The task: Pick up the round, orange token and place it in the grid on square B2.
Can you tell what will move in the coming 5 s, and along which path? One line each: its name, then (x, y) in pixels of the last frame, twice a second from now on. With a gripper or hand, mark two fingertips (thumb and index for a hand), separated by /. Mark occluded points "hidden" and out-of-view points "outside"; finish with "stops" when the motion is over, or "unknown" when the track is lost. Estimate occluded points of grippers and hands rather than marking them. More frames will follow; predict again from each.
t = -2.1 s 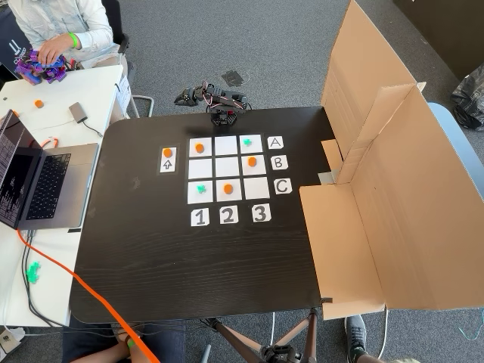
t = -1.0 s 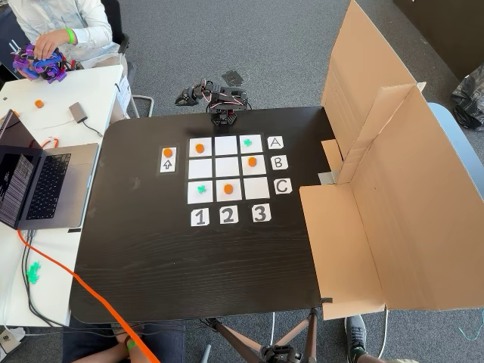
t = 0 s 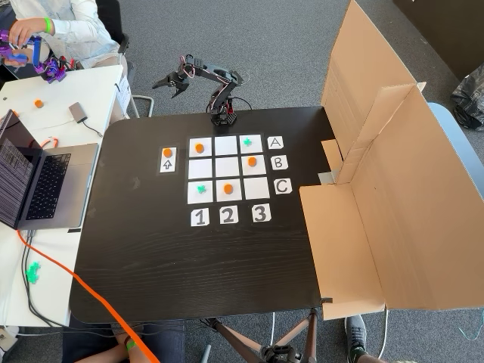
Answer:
round orange token: (167, 153) (167, 153) (167, 153) (167, 153) (167, 153) (167, 153) (168, 152) (168, 151) (165, 147) (159, 138) (171, 141)
black robot gripper: (152, 88)/(171, 98) (149, 113)/(169, 115) (145, 137)/(168, 132) (148, 145)/(169, 139) (151, 153)/(171, 145) (154, 160)/(172, 151) (159, 157)/(173, 151) (164, 155)/(173, 150) (160, 151)/(170, 147) (154, 143)/(163, 137) (168, 144)/(173, 139)
human hand on the left: (11, 57)/(19, 66) (12, 67)/(13, 77) (14, 76)/(7, 88) (14, 80)/(8, 92) (15, 83)/(9, 95) (15, 87)/(11, 99) (16, 87)/(12, 99) (16, 86)/(12, 98) (13, 82)/(8, 93) (9, 75)/(3, 86) (15, 75)/(8, 85)
human hand with green wristband on the right: (18, 37)/(10, 43) (14, 44)/(8, 53) (10, 51)/(5, 63) (10, 54)/(6, 67) (9, 57)/(6, 70) (9, 61)/(7, 74) (9, 61)/(7, 75) (10, 61)/(7, 74) (9, 56)/(5, 69) (7, 49)/(3, 59) (8, 46)/(6, 55)

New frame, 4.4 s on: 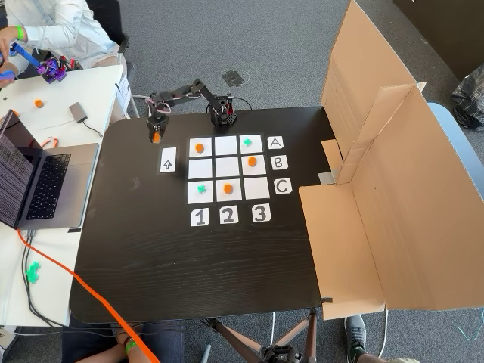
round orange token: (157, 138) (168, 140) (180, 143) (206, 149) (217, 156) (222, 162) stops
black robot gripper: (151, 142)/(161, 137) (165, 144)/(171, 138) (179, 146)/(181, 140) (207, 154)/(207, 146) (219, 160)/(218, 153) (224, 167)/(223, 159) (226, 170)/(224, 160) (222, 163)/(221, 151) (214, 151)/(215, 140) (200, 134)/(201, 127) (187, 116)/(187, 114)
human hand on the left: (8, 75)/(2, 86) (14, 75)/(7, 85) (20, 75)/(12, 84) (27, 77)/(23, 87) (33, 82)/(29, 92) (35, 86)/(33, 95) (35, 87)/(34, 96) (31, 81)/(29, 89) (28, 75)/(26, 82) (29, 74)/(29, 82) (29, 73)/(32, 82)
human hand with green wristband on the right: (7, 49)/(2, 60) (8, 47)/(5, 56) (9, 44)/(9, 52) (11, 48)/(13, 56) (15, 58)/(24, 65) (18, 63)/(29, 69) (19, 65)/(30, 72) (18, 54)/(26, 59) (18, 43)/(23, 48) (25, 45)/(26, 51) (32, 48)/(29, 55)

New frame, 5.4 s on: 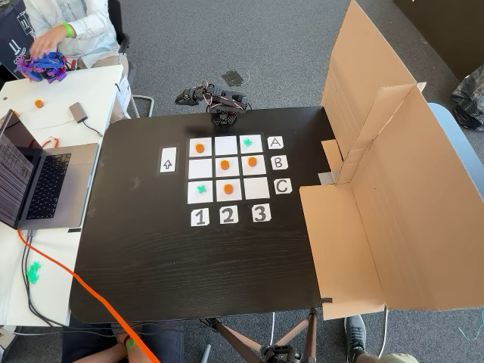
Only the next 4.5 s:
human hand on the left: (29, 73)/(35, 82) (32, 49)/(34, 53) (35, 25)/(34, 25) (37, 5)/(33, 1) (37, 2)/(33, 0) (37, 2)/(33, 0) (42, 4)/(41, 0) (43, 5)/(44, 1) (42, 4)/(43, 0) (40, 3)/(39, 0)
human hand with green wristband on the right: (37, 50)/(31, 57) (52, 54)/(46, 60) (67, 57)/(61, 63) (80, 61)/(73, 66) stops

